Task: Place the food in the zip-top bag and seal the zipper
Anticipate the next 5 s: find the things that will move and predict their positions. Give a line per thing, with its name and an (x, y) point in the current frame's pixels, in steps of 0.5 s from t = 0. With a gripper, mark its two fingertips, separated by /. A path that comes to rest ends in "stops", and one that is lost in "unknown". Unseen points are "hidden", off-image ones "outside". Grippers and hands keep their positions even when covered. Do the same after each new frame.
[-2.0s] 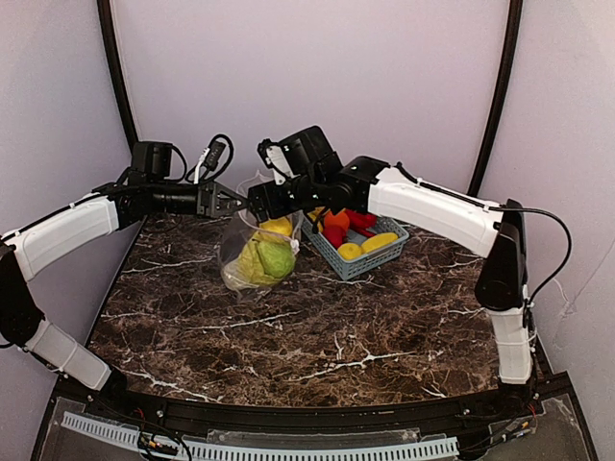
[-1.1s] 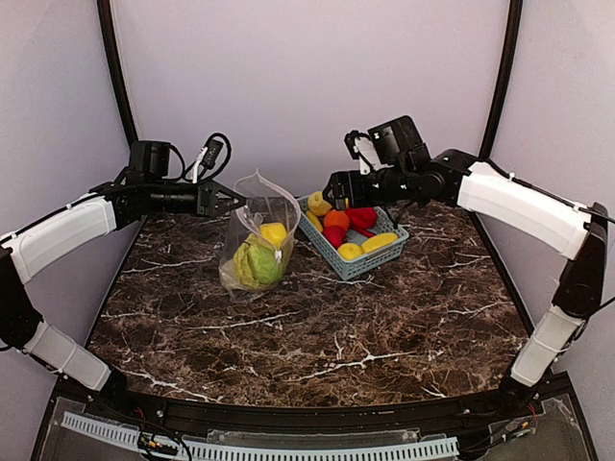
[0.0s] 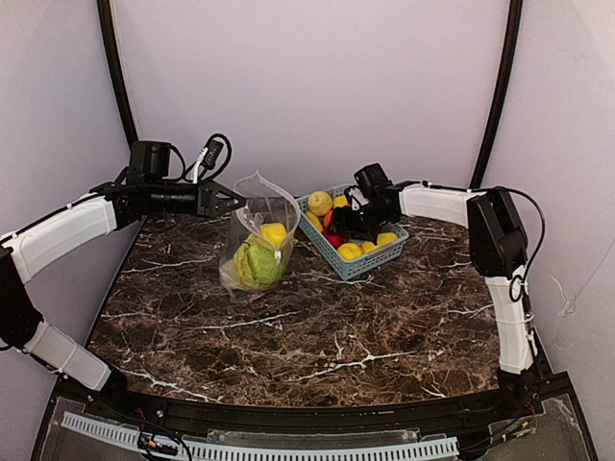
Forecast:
red apple: (335, 237) (336, 237) (346, 216) (356, 195) (304, 180) (270, 199) (256, 211) (244, 223) (240, 230) stops
green pear: (264, 263) (264, 263) (264, 263) (264, 263) (264, 263) (264, 263) (270, 259) (275, 255) (270, 259) (263, 264) (263, 264)
robot's right gripper: (328, 231)/(352, 236) (327, 232)/(348, 237) (333, 230)/(354, 235) (351, 195)/(374, 199) (294, 169)/(315, 164) (262, 202)/(284, 194) (246, 206)/(274, 196) (244, 207)/(276, 195) (248, 200)/(280, 188) (291, 163)/(327, 155) (339, 197)/(369, 197)

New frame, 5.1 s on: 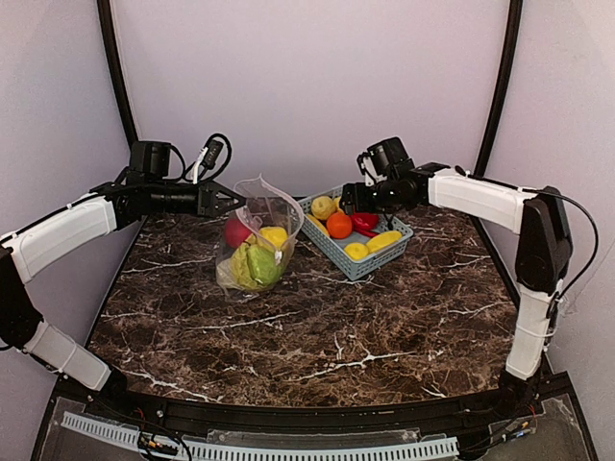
red bell pepper: (362, 215) (362, 216) (359, 215) (355, 214) (353, 213) (351, 212) (352, 212) (352, 212) (345, 210) (339, 212) (344, 222)
orange: (339, 225) (339, 225) (340, 228) (343, 234) (344, 236) (341, 234) (341, 234) (341, 234) (340, 233) (338, 234) (337, 242)
red chili pepper: (357, 230) (357, 230) (351, 228) (347, 227) (345, 226) (343, 225) stops
yellow pear: (345, 203) (345, 203) (343, 203) (341, 202) (337, 201) (335, 200) (336, 200) (335, 200) (330, 198) (332, 200) (343, 209)
robot's right gripper: (342, 204)/(371, 204) (356, 214)/(383, 218) (353, 215)/(376, 219) (352, 216)/(373, 219) (352, 217)/(369, 221) (360, 221)/(364, 221) (362, 204)/(370, 206) (346, 212)/(369, 215) (336, 215)/(358, 218) (325, 214)/(348, 216) (333, 246)/(357, 247)

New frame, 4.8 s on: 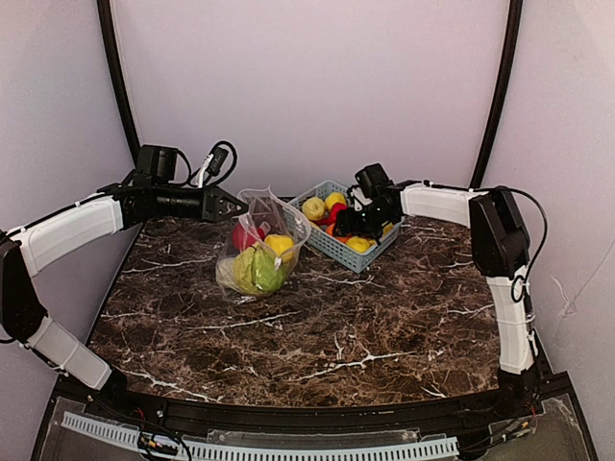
red apple: (248, 236) (248, 236) (248, 236) (248, 236) (248, 236) (248, 236) (248, 236) (246, 236) (241, 235) (236, 237) (235, 237)
red bell pepper: (340, 214) (349, 234) (354, 240) (354, 240) (352, 238) (364, 211) (301, 175) (282, 200) (267, 214) (260, 222) (253, 230)
blue plastic basket: (347, 227) (356, 246) stops
orange: (338, 234) (336, 252) stops
yellow lemon: (357, 245) (349, 270) stops
oblong yellow mango: (378, 230) (381, 260) stops
red chili pepper: (340, 223) hidden (359, 239) stops
pale yellow round fruit: (313, 208) (328, 218) stops
yellow pear: (335, 202) (353, 218) hidden hidden hidden (355, 220) stops
robot's right gripper: (333, 233)/(357, 235) (334, 265)/(360, 265) (340, 229)/(368, 227) (341, 235)/(367, 233) (342, 233)/(362, 233) (354, 205)/(375, 205) (295, 173)/(315, 168) (270, 221)/(289, 214) (255, 213)/(277, 208) (245, 215)/(276, 207) (274, 172)/(304, 167)

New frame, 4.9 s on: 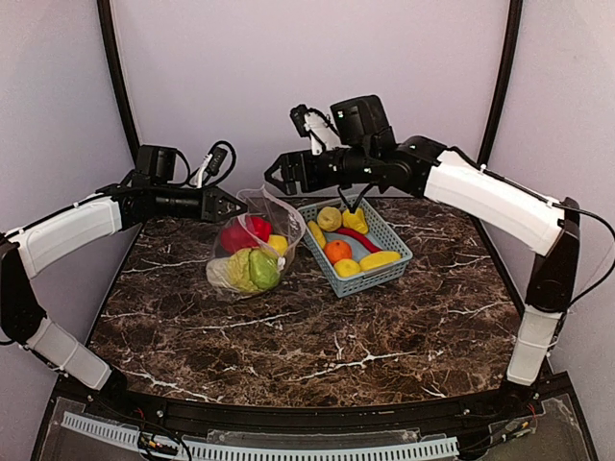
clear zip-top bag: (257, 246) (257, 246) (257, 246) (270, 233) (292, 244) (278, 258) (277, 259) (277, 259) (277, 255) (278, 241) (291, 263)
red apple: (235, 237) (235, 237) (235, 237) hidden (317, 235) (296, 256) (294, 258) (294, 258) (294, 258) hidden (328, 312)
red bell pepper: (253, 230) (253, 230) (253, 230) (259, 209) (290, 212) (278, 231) (277, 233) (277, 233) (280, 229) (288, 218) hidden
green pear: (263, 269) (263, 269) (263, 269) (263, 253) (265, 252) (250, 260) (249, 261) (249, 261) (249, 256) (249, 241) (264, 261)
yellow bell pepper: (274, 247) (274, 247) (274, 247) (284, 226) (295, 226) (284, 241) (283, 243) (283, 243) (285, 242) (288, 240) (309, 264)
napa cabbage: (235, 271) (235, 271) (235, 271) (278, 261) (296, 272) (278, 283) (276, 284) (276, 284) (274, 281) (268, 272) (279, 301)
dark purple eggplant: hidden hidden hidden hidden (338, 263) (314, 281) (311, 282) (311, 282) (310, 282) (305, 280) (320, 317)
robot's left gripper: (245, 208)/(246, 208) (245, 208)/(246, 208) (245, 208)/(246, 208) (243, 195)/(243, 195) (234, 176)/(241, 174) (192, 235)/(208, 242) (210, 247)/(222, 253) (221, 245)/(231, 249) (224, 240)/(229, 242) (227, 232)/(227, 232) (245, 206)/(245, 206)
robot's right gripper: (267, 177)/(298, 171) (293, 211)/(312, 210) (290, 223)/(300, 223) (274, 199)/(274, 199) (273, 180)/(273, 180) (270, 192)/(270, 193) (268, 192)/(269, 192) (269, 192)/(269, 192) (269, 192)/(269, 192) (274, 193)/(275, 193) (298, 205)/(305, 204)

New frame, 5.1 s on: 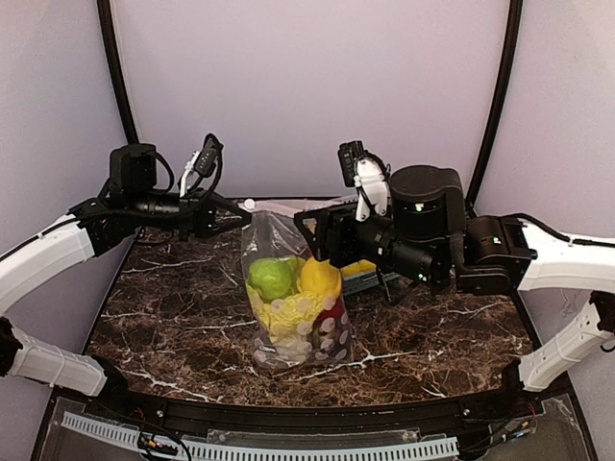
clear zip-top bag: (298, 280) (279, 297) (278, 301) (278, 304) (279, 306) (281, 300) (281, 294) (280, 287) (279, 280) (272, 277) (264, 273)
red apple: (328, 312) hidden hidden hidden hidden hidden hidden hidden (298, 312) (290, 309) (284, 304)
red bell pepper: hidden (288, 275) (289, 278) (291, 280) (295, 282) (305, 283) (308, 284) (308, 284) (308, 283) (301, 278) (292, 272)
green pear: (272, 278) (267, 288) (267, 291) (266, 294) (265, 296) (262, 292) (257, 284) (254, 276) (250, 269) (243, 263) (235, 258)
yellow bell pepper: (320, 279) (302, 282) (303, 287) (303, 291) (304, 296) (304, 301) (296, 299) (288, 297) (280, 294) (270, 287) (262, 279)
napa cabbage: (287, 321) (270, 332) (268, 335) (267, 336) (266, 338) (264, 329) (259, 321) (256, 314) (252, 307) (244, 301) (237, 296)
dark purple eggplant: (330, 339) (303, 343) (301, 346) (300, 348) (298, 350) (294, 351) (293, 347) (294, 343) (294, 339) (287, 336) (281, 332)
robot's left gripper: (250, 217)/(250, 217) (250, 234)/(249, 235) (248, 238)/(248, 239) (250, 245)/(249, 246) (251, 248)/(250, 248) (248, 241)/(248, 242) (242, 231)/(242, 231) (236, 224)/(236, 225) (226, 216)/(226, 217) (218, 212)/(219, 212) (210, 208)/(211, 209)
robot's right gripper: (296, 216)/(327, 210) (314, 187)/(342, 172) (257, 234)/(263, 219) (249, 230)/(250, 219) (248, 236)/(248, 232) (250, 230)/(251, 229) (259, 224)/(260, 222) (269, 224)/(270, 223) (277, 225)/(278, 223) (283, 226)/(285, 224) (288, 228)/(289, 226)

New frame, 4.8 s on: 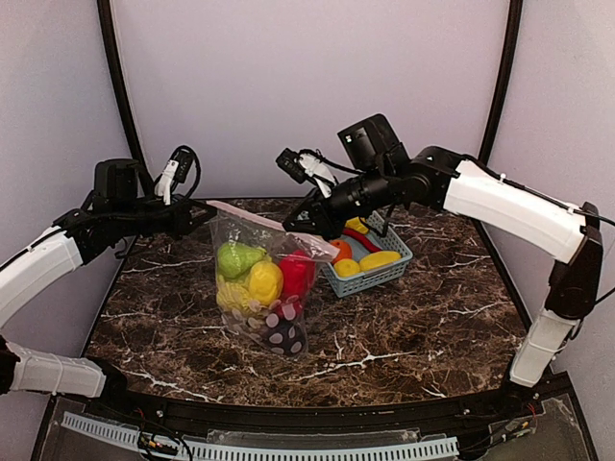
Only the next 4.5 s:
clear zip-top bag: (267, 275) (260, 271) (253, 267) (248, 265) (248, 264) (267, 265) (273, 264) stops
red apple: (286, 306) (280, 301) (272, 296) (267, 294) (267, 293) (282, 283) stops
red bell pepper: (296, 274) (287, 268) (279, 263) (273, 260) (274, 259) (296, 259) stops
green pear: (238, 259) (231, 255) (223, 251) (218, 249) (218, 248) (256, 236) hidden hidden hidden hidden
yellow bell pepper: (265, 282) (257, 275) (249, 270) (244, 267) (244, 265) (281, 248) (291, 236) stops
napa cabbage: (240, 298) (233, 294) (226, 290) (221, 288) (221, 286) (248, 271) (254, 264) stops
dark purple eggplant: (283, 334) (278, 330) (270, 326) (266, 323) (265, 322) (274, 306) (265, 288) (259, 283) stops
robot's left gripper: (213, 209)/(213, 210) (205, 207)/(206, 207) (197, 203)/(198, 203) (192, 202)/(192, 202) (191, 201)/(192, 202) (179, 196)/(199, 196) (175, 199)/(199, 198) (135, 213)/(162, 203) (110, 215)/(139, 208) (106, 224)/(137, 217)
robot's right gripper: (286, 226)/(288, 225) (291, 227)/(292, 225) (297, 227)/(298, 225) (301, 225)/(303, 223) (302, 223)/(303, 221) (293, 230)/(312, 217) (316, 211)/(349, 202) (402, 215)/(433, 222) (457, 198)/(489, 205) (466, 216)/(499, 220)

